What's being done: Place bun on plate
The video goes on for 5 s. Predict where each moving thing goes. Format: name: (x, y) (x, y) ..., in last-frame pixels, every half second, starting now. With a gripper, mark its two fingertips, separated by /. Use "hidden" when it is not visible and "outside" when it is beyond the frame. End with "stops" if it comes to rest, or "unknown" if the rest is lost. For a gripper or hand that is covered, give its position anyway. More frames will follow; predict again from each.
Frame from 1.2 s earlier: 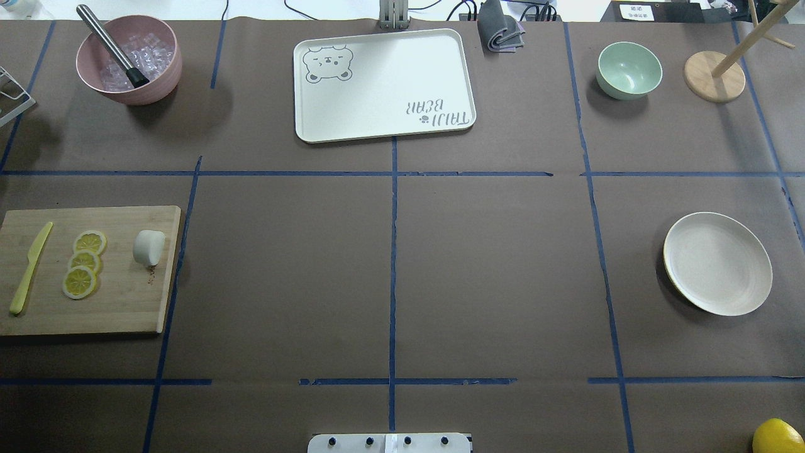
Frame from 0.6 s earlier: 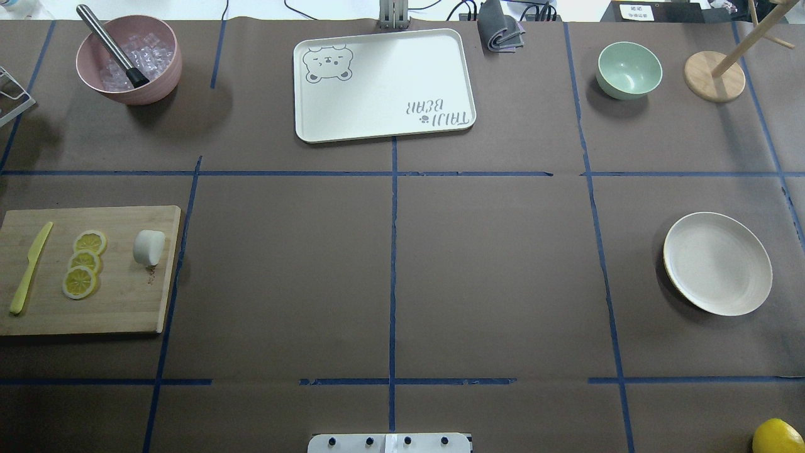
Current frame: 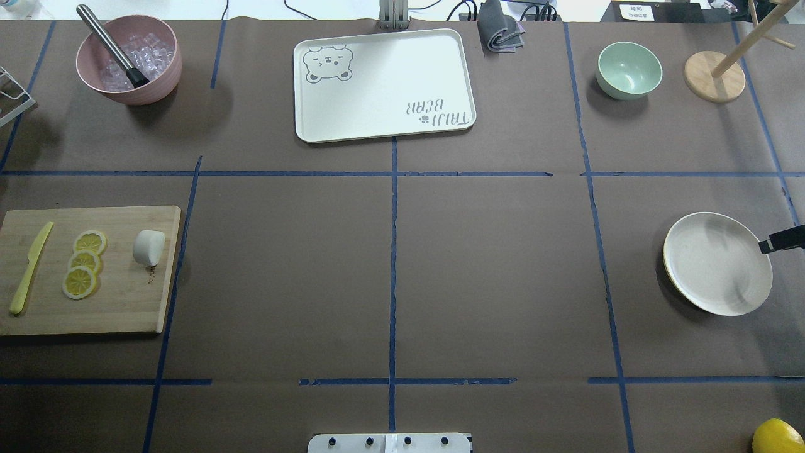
round white plate: (717, 263) (706, 263) (696, 263) (685, 263) (561, 248) (447, 239) (385, 246) stops
robot's right gripper: (762, 249)/(803, 244) (741, 264)/(779, 260) (748, 266)/(756, 265) (728, 252)/(731, 252) (625, 223)/(626, 222) (483, 234)/(485, 234) (430, 243)/(433, 244) (435, 232)/(469, 237) (526, 193)/(577, 193) (687, 182)/(736, 165) outside

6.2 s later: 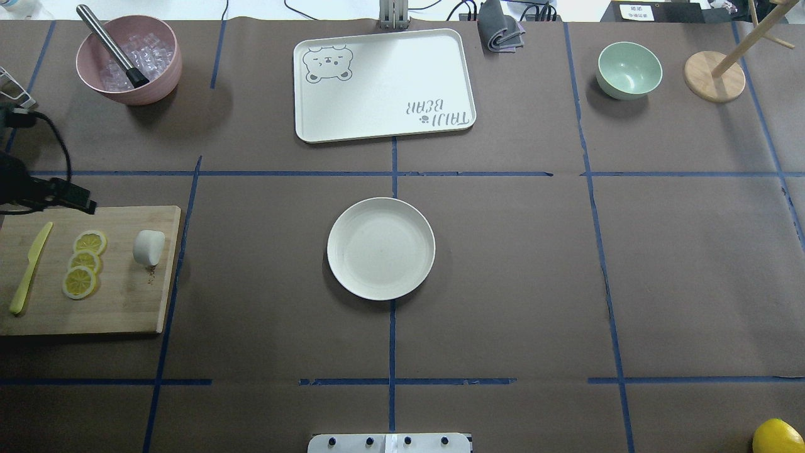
white bun: (150, 247) (150, 247) (150, 247) (148, 247) (152, 246) (217, 240) (322, 245) (391, 251) stops
robot's left gripper: (43, 204)/(90, 208) (127, 234)/(172, 238) (132, 237)/(176, 241) (141, 240)/(169, 243) (156, 240)/(164, 240) (214, 225)/(222, 225) (321, 241)/(330, 240) (388, 246)/(397, 243) (381, 248)/(410, 241) (361, 237)/(407, 228) (257, 224)/(308, 229)

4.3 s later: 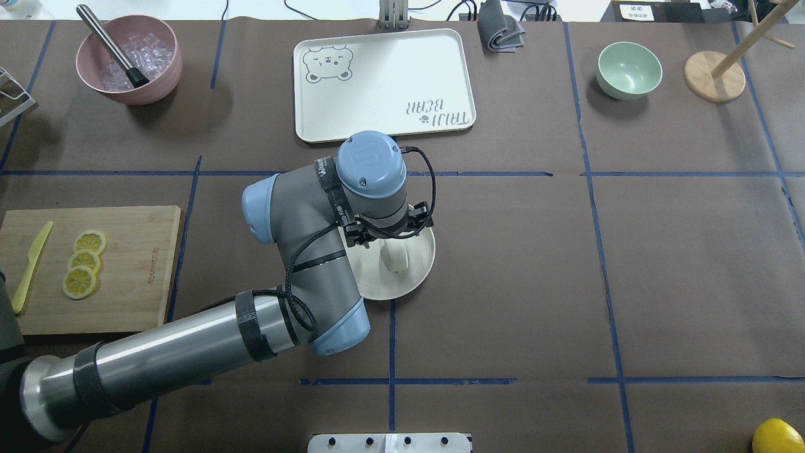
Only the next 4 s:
robot's left gripper: (371, 243)/(413, 233) (310, 230)/(360, 228) (148, 217)/(199, 231) outside outside outside outside outside outside

